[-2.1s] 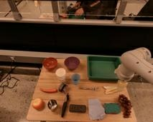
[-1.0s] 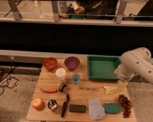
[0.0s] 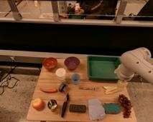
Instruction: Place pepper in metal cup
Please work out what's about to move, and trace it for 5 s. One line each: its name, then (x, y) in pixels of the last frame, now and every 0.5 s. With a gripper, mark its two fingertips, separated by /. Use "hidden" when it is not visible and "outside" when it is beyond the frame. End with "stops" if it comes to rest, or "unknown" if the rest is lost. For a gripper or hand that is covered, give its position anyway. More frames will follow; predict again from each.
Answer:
robot's right gripper: (119, 89)/(115, 71) (119, 89)/(115, 71) (118, 90)/(113, 73) (114, 92)/(109, 75) (108, 94)/(103, 77) (98, 93)/(93, 76) (91, 97)/(84, 80) (90, 99)/(83, 81) (90, 99)/(82, 81) (84, 103)/(75, 86) (66, 109)/(57, 92)

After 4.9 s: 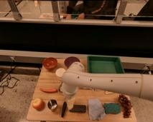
robot's right gripper: (69, 108)/(60, 91) (63, 109)/(54, 93) (63, 109)/(54, 93) (56, 106)/(47, 90) (53, 101)/(44, 86) (49, 101)/(41, 87) (44, 99)/(36, 86) (43, 99)/(35, 85) (44, 97)/(36, 85) (46, 96)/(38, 84) (48, 97)/(40, 85)

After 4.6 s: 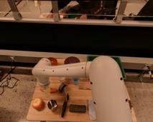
red chili pepper: (49, 90) (49, 90) (49, 90) (49, 90) (49, 90) (49, 90) (49, 91) (48, 91) (48, 93) (48, 93) (49, 94)
robot's right gripper: (47, 96)/(39, 84) (47, 97)/(39, 85) (47, 98)/(39, 86) (48, 98)/(41, 86) (49, 98)/(42, 86) (49, 99)/(42, 87) (48, 97)/(42, 89) (47, 97)/(42, 89) (46, 94)/(45, 92) (46, 94)/(45, 93) (47, 95)/(46, 93)

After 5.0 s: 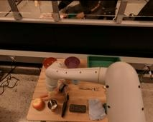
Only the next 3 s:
red chili pepper: (49, 94) (49, 94) (49, 94) (49, 93) (49, 92) (46, 93) (48, 91)
robot's right gripper: (47, 95)/(46, 93) (47, 95)/(46, 93) (47, 95)/(46, 93) (48, 93)/(47, 91) (48, 93)/(47, 91) (44, 93)/(44, 91) (48, 91)/(47, 89)

